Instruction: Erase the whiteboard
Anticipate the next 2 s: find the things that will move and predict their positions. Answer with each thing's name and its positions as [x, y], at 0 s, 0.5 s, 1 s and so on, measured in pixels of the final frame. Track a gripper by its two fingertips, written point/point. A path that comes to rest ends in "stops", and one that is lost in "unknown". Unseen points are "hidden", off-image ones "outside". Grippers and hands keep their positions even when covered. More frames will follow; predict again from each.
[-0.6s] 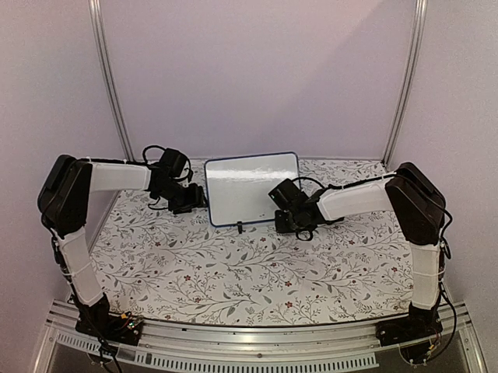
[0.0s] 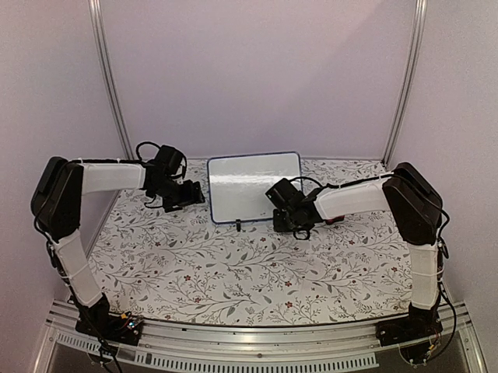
robot's left gripper: [180, 206]/[202, 200] [164, 193]/[186, 183] [163, 192]/[187, 180] [158, 148]/[181, 138] [139, 172]/[163, 179]
robot's right gripper: [284, 223]/[286, 223] [276, 215]/[280, 216] [271, 217]/[300, 218] [293, 191]/[325, 186] [331, 180]/[360, 172]

